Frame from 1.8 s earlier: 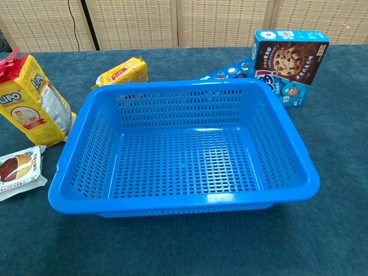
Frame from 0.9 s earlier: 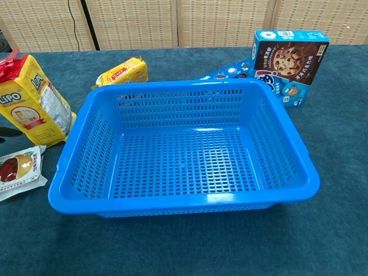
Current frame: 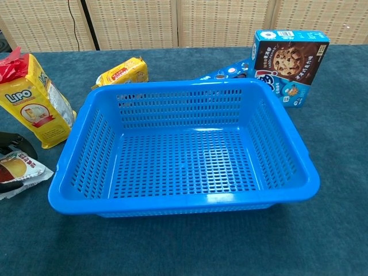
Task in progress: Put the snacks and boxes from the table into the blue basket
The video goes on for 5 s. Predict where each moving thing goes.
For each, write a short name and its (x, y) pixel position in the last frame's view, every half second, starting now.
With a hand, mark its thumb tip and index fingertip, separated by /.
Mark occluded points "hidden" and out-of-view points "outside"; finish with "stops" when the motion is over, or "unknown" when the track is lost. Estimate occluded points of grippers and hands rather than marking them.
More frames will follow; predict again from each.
white pastry packet: (17, 174) (1, 143) (26, 78) (147, 143) stops
blue and brown cookie box: (284, 69) (284, 69) (284, 69) (284, 69) (284, 69) (284, 69) (284, 69) (285, 68) (273, 37) (248, 20) (207, 76)
left robot hand: (24, 184)/(36, 159) (0, 154)/(6, 122) (33, 95)/(55, 58) (110, 113)/(140, 30) outside outside outside outside outside outside outside
right robot hand: outside outside outside outside outside outside (289, 56)/(271, 10) (279, 62)/(274, 30) outside outside (216, 67)/(190, 24)

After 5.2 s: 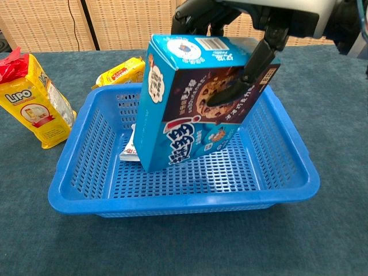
blue and brown cookie box: (200, 102) (206, 133) (206, 133) (206, 133) (206, 133) (206, 133) (206, 133) (214, 137) stops
yellow and red Lipo bag: (37, 101) (37, 101) (37, 101) (36, 99) (35, 94) (30, 53) (75, 33) (122, 132) (128, 152) stops
left robot hand: outside outside outside (6, 87)/(15, 38) (21, 89)/(30, 44) (13, 51)/(20, 3) (42, 18)/(86, 0) (108, 137)/(147, 72) (73, 136)/(122, 41) outside outside
right robot hand: (208, 103)/(174, 40) (247, 98)/(174, 5) (336, 44)/(322, 0) outside outside outside outside outside outside outside (296, 70)/(257, 21)

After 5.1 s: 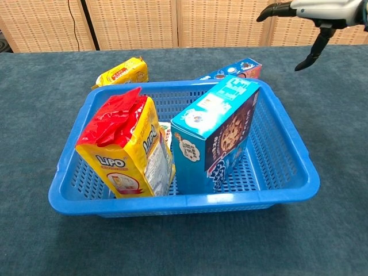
blue and brown cookie box: (214, 137) (214, 137) (214, 137) (213, 137) (213, 137) (213, 137) (213, 137) (214, 137) (215, 138) (224, 141) (239, 145)
yellow and red Lipo bag: (131, 152) (131, 152) (130, 153) (130, 153) (130, 153) (131, 153) (131, 153) (131, 153) (127, 154) (108, 157) (110, 155)
long blue Oreo box: (228, 79) (228, 79) (227, 80) (225, 64) (221, 20) (198, 21) (183, 51) (189, 48) (188, 67) (181, 109) (192, 160)
right robot hand: (296, 70)/(257, 21) (269, 84)/(235, 47) (259, 88)/(228, 66) (245, 64)/(223, 54) (239, 22)/(217, 9) (219, 19)/(190, 3) (208, 38)/(182, 17) (210, 41)/(191, 22) (211, 57)/(190, 38) (207, 84)/(170, 58) (240, 83)/(177, 28)

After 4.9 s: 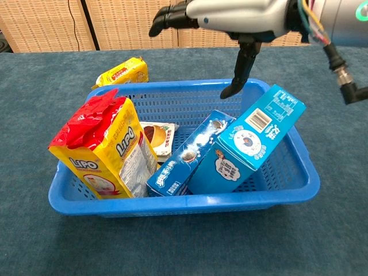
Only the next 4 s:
blue and brown cookie box: (241, 147) (228, 138) stops
small yellow biscuit pack: (122, 80) (122, 80) (122, 80) (122, 80) (122, 80) (122, 80) (120, 79) (114, 42) (125, 32)
left robot hand: outside outside (32, 64)/(42, 3) (91, 65)/(92, 16) (127, 77)/(121, 39) (131, 86)/(126, 58) (128, 86)/(120, 63) (122, 42)/(114, 13) (129, 33)/(115, 0)
right robot hand: (222, 97)/(151, 35) (308, 35)/(276, 0) outside outside outside outside outside outside outside

